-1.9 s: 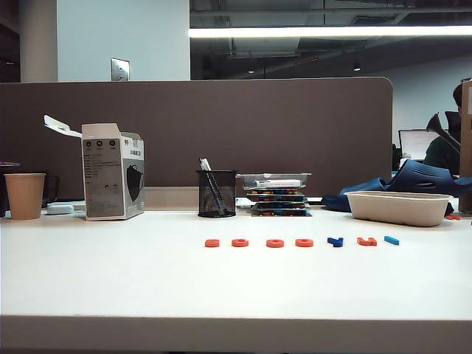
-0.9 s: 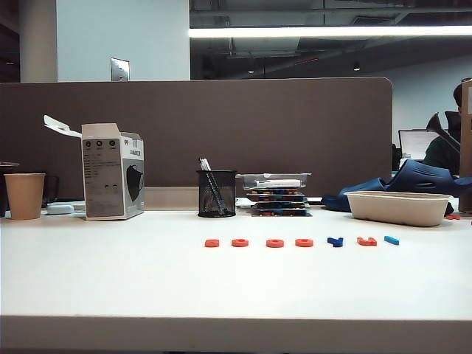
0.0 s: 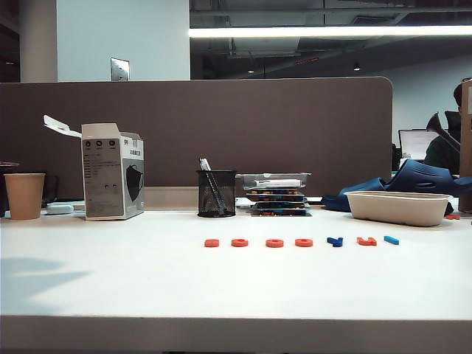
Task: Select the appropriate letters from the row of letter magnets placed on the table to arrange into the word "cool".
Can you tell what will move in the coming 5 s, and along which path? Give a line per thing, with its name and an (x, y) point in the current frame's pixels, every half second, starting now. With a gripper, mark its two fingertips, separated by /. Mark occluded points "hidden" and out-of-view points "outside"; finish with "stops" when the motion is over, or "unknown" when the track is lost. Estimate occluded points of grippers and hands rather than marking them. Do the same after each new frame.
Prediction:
robot's right gripper: outside outside outside outside (268, 108)/(289, 114) (232, 198)/(260, 202) (227, 227)/(254, 228) (222, 239)/(249, 239) (225, 241)/(252, 239) (224, 241)/(250, 239) (230, 241)/(244, 240)

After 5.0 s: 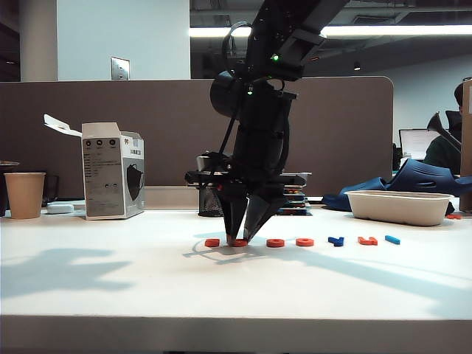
red letter c magnet: (238, 243) (237, 240) (252, 207) (257, 210) (251, 245) (248, 260) (246, 264) stops
robot's right gripper: (229, 241)/(244, 240) (228, 240)/(243, 239) (241, 189)/(256, 188) (247, 197)/(265, 196) (239, 255)/(260, 254) (236, 255)/(258, 255) (229, 244)/(263, 243) (280, 188)/(296, 187) (273, 219)/(276, 220) (272, 230)/(275, 230) (272, 237)/(275, 237)

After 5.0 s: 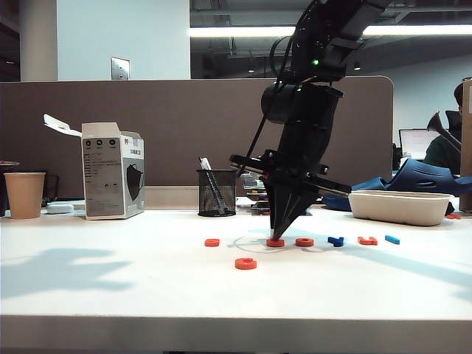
red letter o magnet: (275, 243) (278, 244) (290, 252) (291, 260) (286, 264) stops
red letter o magnet: (304, 243) (304, 243) (304, 243) (304, 243) (304, 243) (304, 243) (304, 243) (317, 248) (334, 256) (336, 263) (331, 262)
robot's right gripper: (272, 237)/(275, 237) (279, 240)/(282, 241) (296, 248)/(300, 249) (283, 255)/(286, 255) (288, 257)/(291, 257) (284, 221)/(287, 221) (306, 231)/(308, 232) (305, 239)/(308, 240) (326, 249)/(329, 250) (333, 258)/(337, 259) (333, 237)/(337, 237)

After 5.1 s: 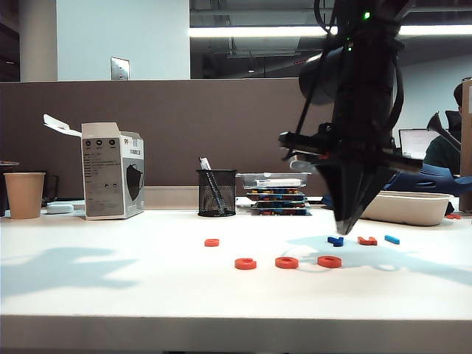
light blue letter l magnet: (392, 240) (392, 240) (392, 240) (392, 240) (390, 240) (387, 239) (408, 198) (394, 246) (387, 259) (389, 264) (389, 264)
robot's right gripper: (338, 234)/(341, 235) (384, 213)/(401, 211) (384, 238)/(400, 235) (381, 244)/(396, 242) (381, 248)/(396, 246) (386, 247)/(391, 246) (403, 194)/(408, 195) (387, 240)/(393, 241) (385, 261)/(391, 262) stops

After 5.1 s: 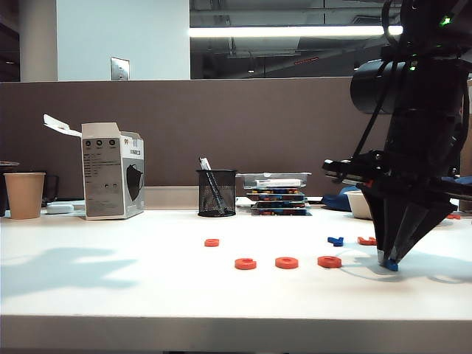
robot's right gripper: (381, 261)/(393, 263) (381, 261)/(393, 263) (359, 240)/(389, 246) (366, 164)/(368, 164) (469, 37)/outside outside outside outside outside outside outside

